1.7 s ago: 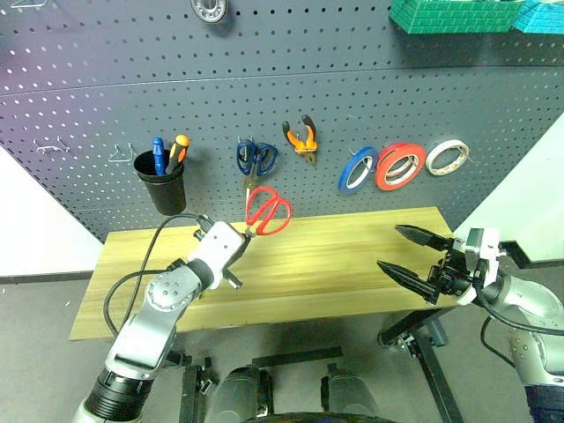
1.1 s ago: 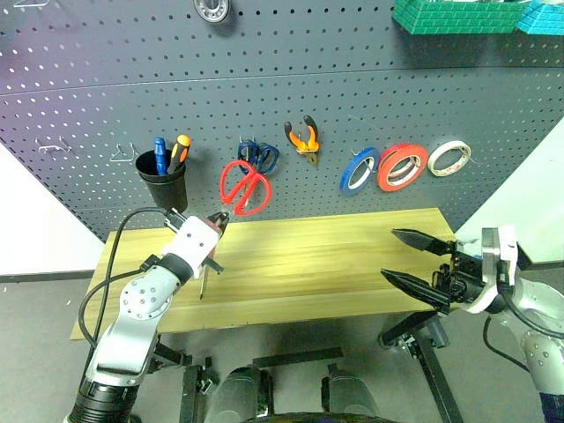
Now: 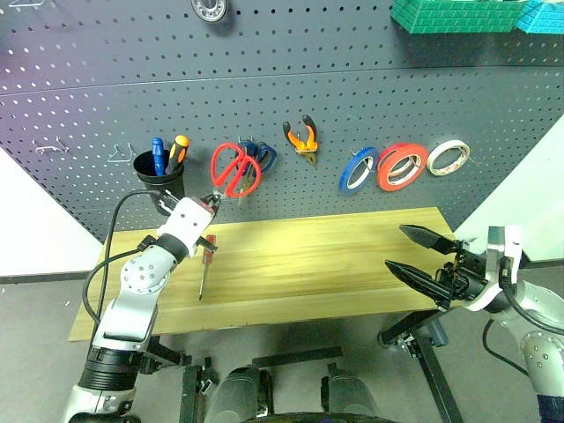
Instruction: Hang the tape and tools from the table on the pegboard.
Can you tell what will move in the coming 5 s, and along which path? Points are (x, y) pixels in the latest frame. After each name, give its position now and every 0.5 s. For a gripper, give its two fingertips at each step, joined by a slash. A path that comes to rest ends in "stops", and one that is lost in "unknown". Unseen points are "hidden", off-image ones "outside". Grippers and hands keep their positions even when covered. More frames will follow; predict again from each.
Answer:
red-handled scissors: (232, 176) (245, 177) (254, 176) (253, 174) (250, 177) (253, 174) (250, 167) (247, 159) (246, 156) stops
red-handled screwdriver: (207, 260) (207, 260) (207, 260) (206, 260) (207, 260) (206, 258) (204, 253) (201, 247) (199, 245) (196, 247) (195, 258)
left gripper: (215, 194)/(220, 197) (228, 195)/(234, 198) (232, 195)/(246, 204) (219, 200)/(250, 220) (193, 226)/(227, 239) (173, 243)/(209, 249) (176, 244)/(211, 248) (178, 245)/(213, 247) (186, 240)/(208, 242) (194, 241)/(200, 241) (193, 250)/(200, 251)
right gripper: (385, 261)/(399, 226) (386, 264)/(400, 228) (387, 266)/(401, 230) (389, 267)/(402, 232) (384, 280)/(393, 241) (369, 296)/(377, 255) (386, 311)/(392, 267) (403, 326)/(407, 280) (411, 330)/(416, 289) (416, 328)/(422, 291) (407, 308)/(416, 274)

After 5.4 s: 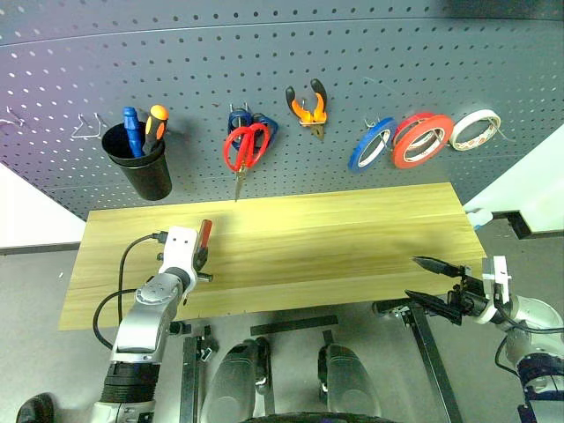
red-handled scissors: (245, 153) (255, 158) (259, 165) (257, 167) (259, 167) (261, 168) (258, 170) (255, 171) (253, 171) (256, 171) (259, 169)
red-handled screwdriver: (198, 252) (202, 233) (210, 218) (199, 195) (195, 158) (188, 105) (180, 86) (170, 82) (159, 99) (148, 115) (150, 125)
left gripper: (197, 246)/(205, 248) (203, 227)/(211, 230) (210, 212)/(218, 215) (199, 192)/(208, 195) (192, 156)/(205, 161) (181, 100)/(199, 108) (174, 79)/(194, 90) (163, 76)/(183, 85) (150, 95)/(170, 102) (140, 113)/(161, 117) (141, 123)/(163, 127)
right gripper: (405, 291)/(412, 258) (401, 284)/(409, 249) (413, 274)/(417, 234) (378, 270)/(380, 217) (364, 258)/(371, 211) (360, 259)/(369, 213) (362, 261)/(368, 216) (366, 265)/(373, 220) (369, 267)/(376, 223) (373, 265)/(379, 221) (384, 249)/(388, 207)

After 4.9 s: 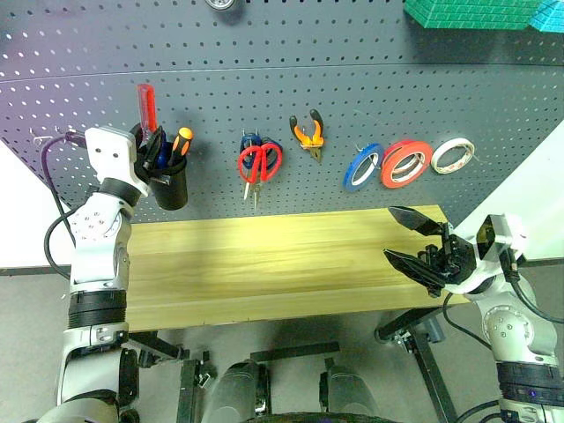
red-handled scissors: (259, 169) (258, 170) (257, 170) (254, 170) (256, 171) (260, 176) (257, 179) (250, 180) (248, 180) (252, 181) (254, 181)
red-handled screwdriver: (150, 123) (153, 132) (157, 141) (160, 148) (159, 150) (164, 157) (164, 160) (161, 162) (158, 164) stops
left gripper: (141, 123)/(161, 126) (139, 126)/(168, 131) (137, 129)/(174, 137) (136, 123)/(182, 133) (217, 144)/(255, 169) (221, 203)/(252, 221) (208, 212)/(240, 225) (204, 219)/(236, 227) (176, 249)/(211, 254) (177, 275)/(214, 278) (183, 277)/(220, 283)
right gripper: (384, 250)/(388, 208) (385, 245)/(390, 203) (385, 240)/(392, 199) (385, 236)/(394, 195) (383, 234)/(391, 196) (375, 241)/(390, 210) (360, 241)/(380, 222) (360, 230)/(388, 222) (381, 254)/(418, 253) (379, 268)/(417, 264) (373, 259)/(412, 256)

